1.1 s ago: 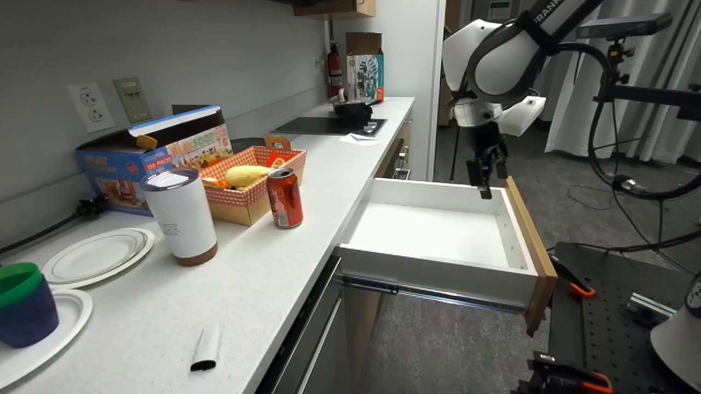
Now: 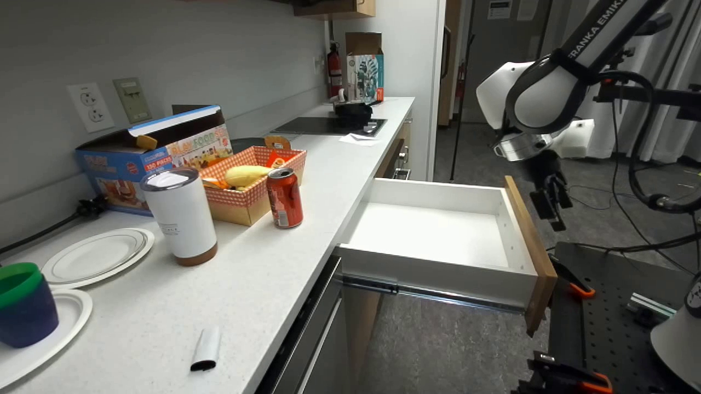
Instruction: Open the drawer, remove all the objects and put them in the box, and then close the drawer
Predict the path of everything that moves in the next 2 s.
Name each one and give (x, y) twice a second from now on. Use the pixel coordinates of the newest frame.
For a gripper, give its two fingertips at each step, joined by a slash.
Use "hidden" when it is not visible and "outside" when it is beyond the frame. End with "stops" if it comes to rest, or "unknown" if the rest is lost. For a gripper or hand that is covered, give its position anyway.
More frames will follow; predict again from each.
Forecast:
white drawer with wooden front: (442, 240) (442, 240) (437, 239) (408, 236) (371, 230)
gripper: (565, 206)/(559, 227) (573, 215)/(569, 236) (547, 222)/(541, 242) (510, 213)/(502, 229) (459, 208)/(455, 222)

